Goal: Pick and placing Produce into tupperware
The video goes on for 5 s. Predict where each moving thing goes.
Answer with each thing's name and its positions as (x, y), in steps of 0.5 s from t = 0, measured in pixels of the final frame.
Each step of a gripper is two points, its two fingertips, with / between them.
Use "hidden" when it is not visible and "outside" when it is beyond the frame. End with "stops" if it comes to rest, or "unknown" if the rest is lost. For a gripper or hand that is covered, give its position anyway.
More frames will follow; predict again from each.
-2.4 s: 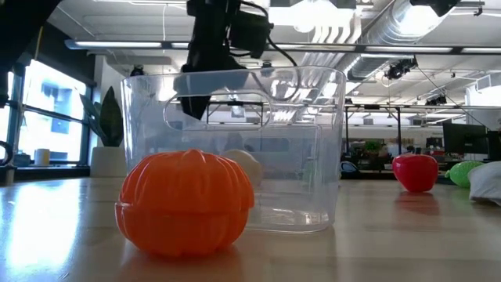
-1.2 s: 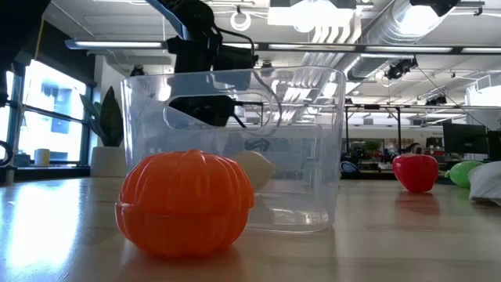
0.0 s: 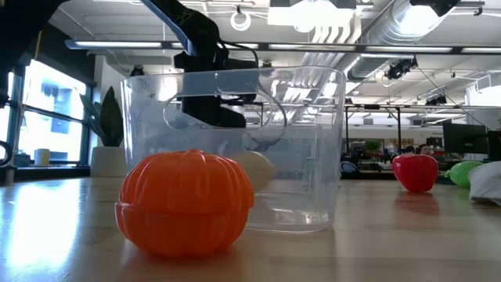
yellow toy corn: hidden hidden hidden hidden hidden hidden hidden hidden (251, 86) (260, 65) (264, 64)
robot's left gripper: (182, 174)/(198, 173) (179, 179)/(194, 178) (178, 180)/(193, 179) (178, 180)/(192, 179) (179, 180)/(189, 180) (179, 180)/(190, 180) (181, 180)/(189, 180) (217, 149)/(224, 146) (272, 62)/(276, 52) outside (283, 75)/(274, 60)

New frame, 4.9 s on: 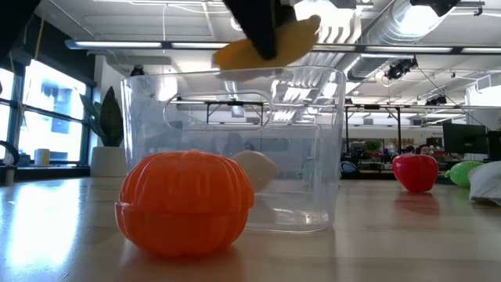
yellow toy lemon: (251, 172) (247, 172) (237, 172) hidden hidden hidden (227, 171) stops
yellow toy corn: (266, 48) (256, 131) (239, 158) (237, 176) (238, 179) stops
robot's left gripper: (277, 61)/(269, 46) (264, 137)/(252, 128) (250, 167)/(236, 161) (252, 169)/(234, 162) (251, 167)/(232, 158) (262, 91)/(248, 74) (263, 76)/(261, 67) (267, 96)/(256, 97) (256, 128)/(237, 127) (263, 143)/(244, 145) (265, 157)/(245, 158)

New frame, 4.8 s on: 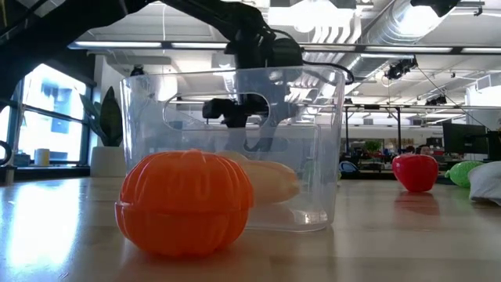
robot's left gripper: (267, 148)/(248, 150) (263, 163)/(244, 164) (256, 162)/(244, 164) (251, 164)/(246, 165) (248, 165)/(249, 164) (249, 168)/(249, 168) (249, 168)/(249, 168) (249, 168)/(249, 168) (249, 168)/(250, 168) (255, 167)/(256, 167) (267, 148)/(267, 145)

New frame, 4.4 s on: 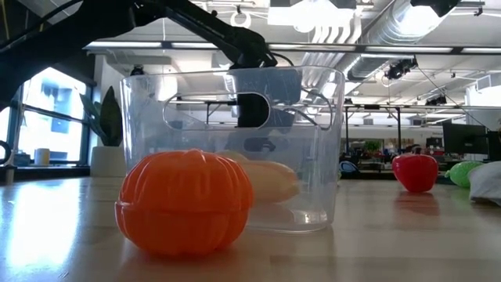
small red toy berry: hidden hidden (270, 79) (275, 88) (284, 104) (292, 119) (292, 158) (292, 170) (299, 171) (306, 171) (307, 176)
robot's left gripper: (254, 167)/(255, 167) (265, 156)/(266, 154) (274, 99)/(272, 93) (277, 38)/(267, 28) (296, 27)/(281, 21) (298, 111)/(285, 107) (287, 151)/(274, 147) (299, 157)/(286, 154) (307, 156)/(295, 153) (312, 155)/(300, 153) (313, 156)/(297, 153)

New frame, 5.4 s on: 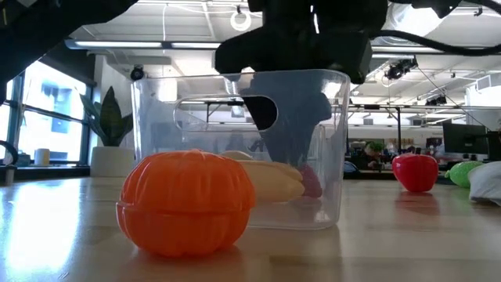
robot's left gripper: (298, 156)/(282, 150) (291, 108)/(279, 95) (261, 47)/(253, 34) (289, 56)/(287, 49) outside outside outside outside (99, 74)/(177, 17) (156, 111)/(233, 70) (178, 118)/(247, 83)

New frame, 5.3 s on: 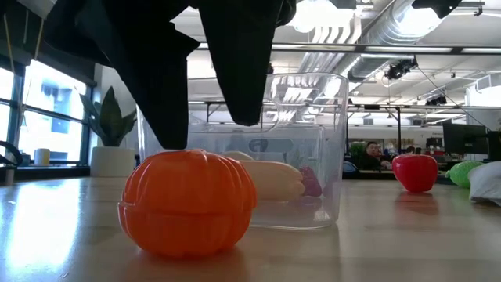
orange toy pumpkin: (187, 204) (187, 204) (187, 204) (187, 204) (153, 177) (91, 194) (64, 206) (42, 215) (37, 212) stops
robot's left gripper: (184, 120)/(251, 88) (184, 125)/(244, 100) (187, 125)/(248, 99) (187, 128)/(242, 109) (156, 155)/(239, 135) (132, 172)/(225, 147) (68, 195)/(143, 180) outside (11, 196)/(46, 191) outside/(4, 216) outside/(14, 214)

